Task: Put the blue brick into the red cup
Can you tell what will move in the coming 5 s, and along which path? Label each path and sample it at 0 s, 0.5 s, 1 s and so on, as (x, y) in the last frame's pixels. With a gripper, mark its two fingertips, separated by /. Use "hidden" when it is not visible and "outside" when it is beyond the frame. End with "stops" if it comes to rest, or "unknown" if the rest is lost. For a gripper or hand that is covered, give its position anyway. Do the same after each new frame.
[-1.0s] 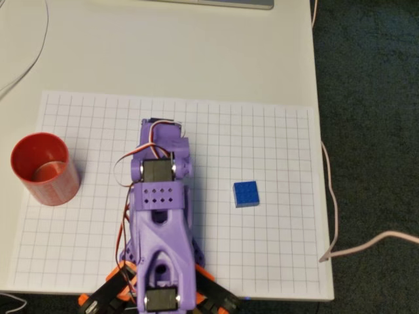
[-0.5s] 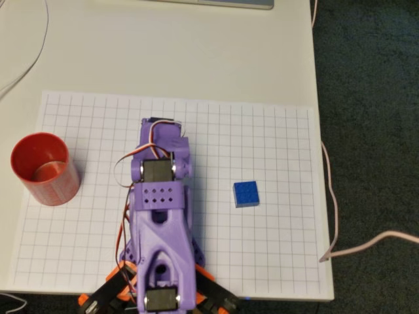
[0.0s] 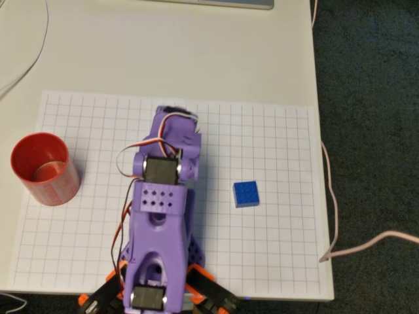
blue brick: (246, 194) (246, 194) (246, 194) (246, 194) (246, 194) (246, 194) (246, 194) (262, 187) (252, 68) (77, 125) hidden
gripper: (177, 113)/(177, 113) (228, 81)/(228, 81) (264, 154)/(264, 154) (242, 186)/(242, 186) (222, 193)/(267, 194) (224, 189)/(284, 192) (228, 192)/(274, 195) (246, 187)/(262, 188) (229, 58)/(239, 43) (8, 123)/(1, 103) (28, 172)/(17, 154)

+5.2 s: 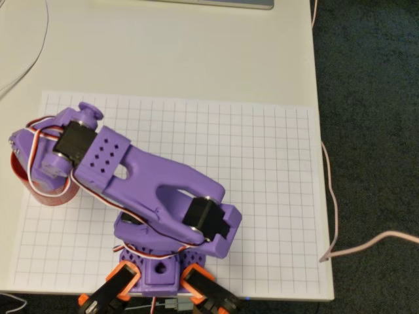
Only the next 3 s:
gripper: (29, 170)/(18, 150) (37, 168)/(4, 115) (38, 156)/(37, 155) (148, 54)/(148, 54) (166, 115)/(166, 115) (170, 128)/(170, 128) (170, 128)/(170, 128)

